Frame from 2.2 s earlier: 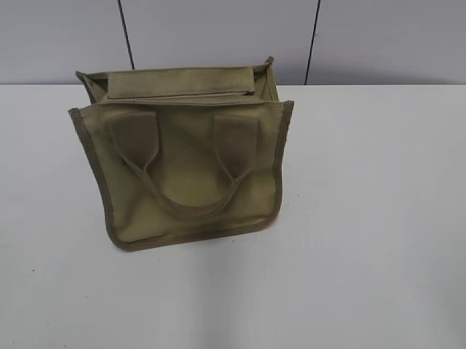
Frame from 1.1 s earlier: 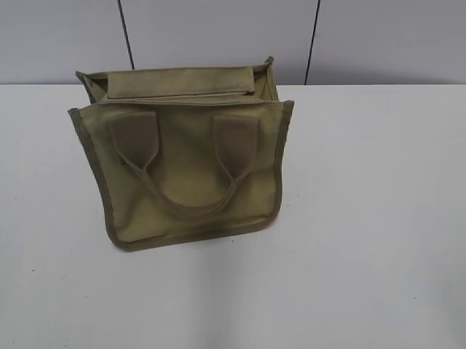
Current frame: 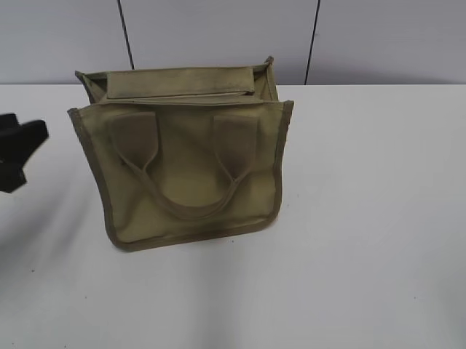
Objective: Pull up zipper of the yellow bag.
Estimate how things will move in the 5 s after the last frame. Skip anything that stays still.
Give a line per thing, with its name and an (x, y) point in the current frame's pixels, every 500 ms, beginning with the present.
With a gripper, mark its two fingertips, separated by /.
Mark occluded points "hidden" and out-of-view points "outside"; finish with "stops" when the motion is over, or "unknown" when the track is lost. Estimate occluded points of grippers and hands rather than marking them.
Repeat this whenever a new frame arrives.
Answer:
metal zipper pull: hidden hidden hidden (77, 108) (76, 101) (76, 94) (75, 88) (75, 79) (76, 83) (78, 85) (83, 85)
robot's left gripper: outside/(24, 120) (92, 165)/(106, 173) (112, 157)/(120, 162) (114, 154)/(114, 154) (70, 104)/(70, 104) (55, 91)/(55, 91) (54, 78)/(55, 78) (56, 62)/(56, 62) (59, 65)/(59, 65) stops
robot's right gripper: outside outside outside outside outside outside outside (202, 61)/(244, 63) (61, 74)/(98, 77) (58, 88)/(84, 92) (84, 83)/(89, 84)

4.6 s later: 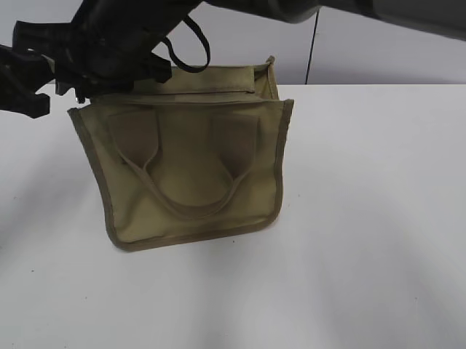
metal zipper pull: (78, 85) (84, 85) (107, 79) (183, 76) (240, 82) (247, 87) stops
robot's left gripper: (59, 65)/(59, 65) (60, 64)/(60, 64) (56, 70)/(56, 70) (54, 75)/(54, 75) (52, 79)/(52, 79) (21, 121)/(54, 125) (36, 209)/(74, 220) outside outside outside outside
robot's right gripper: (59, 87)/(85, 91) (84, 83)/(90, 84) (114, 69)/(114, 69) (192, 91)/(192, 91) (268, 64)/(269, 64) (258, 46)/(299, 35) (355, 68)/(401, 46) outside outside outside outside

